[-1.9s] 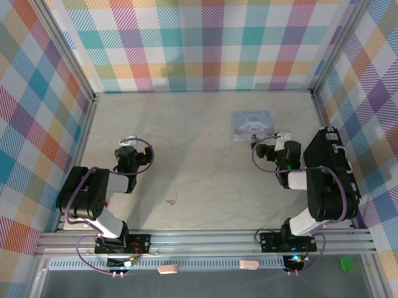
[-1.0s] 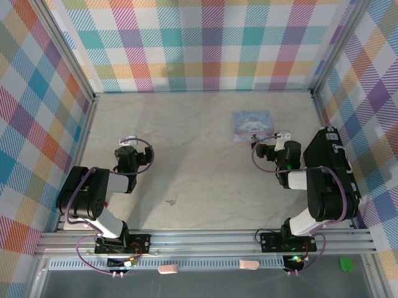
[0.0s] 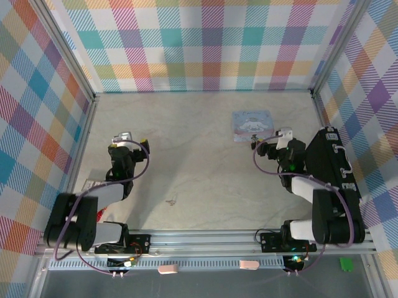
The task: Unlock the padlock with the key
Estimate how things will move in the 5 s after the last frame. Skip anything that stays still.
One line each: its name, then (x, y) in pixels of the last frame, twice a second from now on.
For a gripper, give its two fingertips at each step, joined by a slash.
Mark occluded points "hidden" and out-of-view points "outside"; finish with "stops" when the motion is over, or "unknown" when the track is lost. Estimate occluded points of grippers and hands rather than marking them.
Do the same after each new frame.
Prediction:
small silver keys on ring: (172, 201) (172, 201) (172, 201) (172, 201) hidden hidden hidden hidden (167, 202) hidden (194, 150)
robot's left gripper: (120, 143)/(142, 140) (108, 137)/(128, 124) (125, 160)/(145, 149) (125, 165)/(145, 156) (121, 165)/(141, 156) (119, 164)/(139, 154) (118, 164)/(138, 154) (117, 165)/(137, 154) (117, 165)/(137, 154) (139, 159)/(157, 149) (174, 158)/(181, 146)
robot's right gripper: (261, 140)/(281, 138) (261, 122)/(280, 125) (221, 142)/(239, 143) (180, 185)/(193, 178) (169, 201)/(177, 196) (169, 204)/(175, 200) (170, 204)/(176, 200) (171, 203)/(174, 201) (176, 200)/(176, 199) (201, 163)/(202, 163) (202, 149)/(202, 149)

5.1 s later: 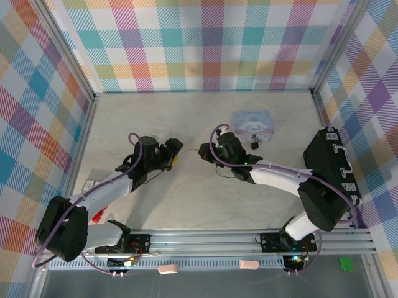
small silver keys on ring: (194, 150) (190, 150) (189, 151) (188, 151) (183, 141) (187, 141) (191, 140) (191, 141) (191, 141) (195, 139) (214, 137)
robot's left gripper: (177, 156)/(183, 145) (183, 153)/(185, 148) (184, 152)/(185, 150) (184, 151)/(184, 150) (178, 136)/(178, 136) (184, 135)/(184, 135) (188, 135)/(188, 135) (189, 135)/(189, 135) (189, 135)/(189, 135) (187, 134)/(190, 135) (173, 136)/(183, 134)
robot's right gripper: (199, 149)/(199, 149) (194, 150)/(194, 150) (194, 151)/(194, 151) (194, 152)/(194, 152) (197, 143)/(203, 147) (196, 139)/(200, 141) (193, 142)/(195, 142) (192, 143)/(194, 142) (193, 143)/(193, 143) (194, 144)/(194, 144) (225, 135)/(225, 135)

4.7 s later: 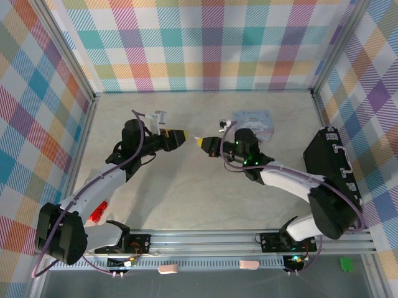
small silver keys on ring: (197, 138) (226, 135) (255, 132) (264, 137) (265, 141) (264, 143) (251, 146) (238, 149) (233, 152) (234, 153) (234, 155)
light blue cartoon tin box: (252, 126) (252, 126) (252, 126) (252, 126) (252, 127) (247, 127) (219, 131) (190, 140) (189, 153) (193, 154) (193, 154)
small black padlock: hidden hidden (254, 145) (254, 145) hidden hidden hidden hidden hidden hidden (197, 173)
robot's left gripper: (179, 132)/(187, 132) (190, 147)/(200, 144) (234, 153)/(242, 151) (248, 145)/(255, 144) (254, 145)/(259, 144) (247, 146)/(249, 145) (210, 144)/(212, 143) (184, 159)/(186, 159) (199, 174)/(201, 174) (190, 178)/(199, 178) (183, 183)/(198, 184)
robot's right gripper: (200, 140)/(200, 140) (244, 138)/(244, 138) (262, 135)/(263, 136) (267, 141)/(267, 141) (269, 144)/(269, 145) (266, 148)/(266, 148) (255, 150)/(255, 150) (241, 154)/(241, 154) (236, 155)/(236, 155) (237, 157)/(237, 157) (237, 160)/(237, 160)

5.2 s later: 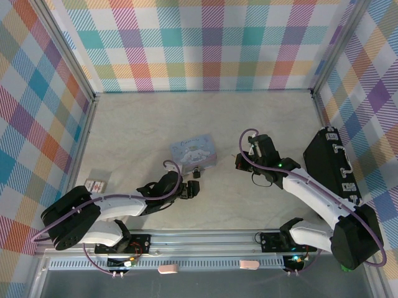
small silver keys on ring: (234, 156) (235, 160) (234, 159) (233, 162) (229, 164) (225, 165) (221, 168) (215, 169) (210, 166) (208, 162) (207, 160)
light blue cartoon tin box: (193, 154) (193, 154) (193, 153) (195, 150) (195, 148) (195, 146) (194, 142) (194, 138) (193, 134) stops
small black padlock: (197, 173) (197, 173) (197, 172) (197, 168) hidden hidden hidden (200, 154) stops
robot's left gripper: (182, 183)/(197, 184) (189, 177)/(203, 179) (188, 176)/(200, 176) (191, 171)/(201, 170) (192, 169)/(197, 169) (198, 166)/(200, 166) (200, 159)/(201, 158) (201, 155)/(202, 154) (201, 152)/(202, 151) stops
robot's right gripper: (237, 160)/(237, 160) (238, 163)/(238, 163) (237, 163)/(237, 163) (235, 165)/(235, 165) (232, 166)/(232, 166) (226, 168)/(227, 168) (223, 171)/(223, 171) (217, 173)/(217, 173) (213, 169)/(213, 169) (210, 164)/(210, 164) (209, 162)/(209, 162)

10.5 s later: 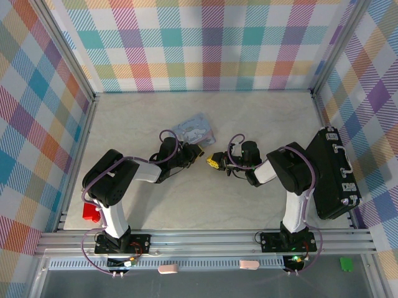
light blue cartoon tin box: (193, 132) (193, 132) (192, 132) (191, 131) (193, 132) (195, 133) (196, 134) (197, 135) (197, 136) (198, 137) (200, 138)

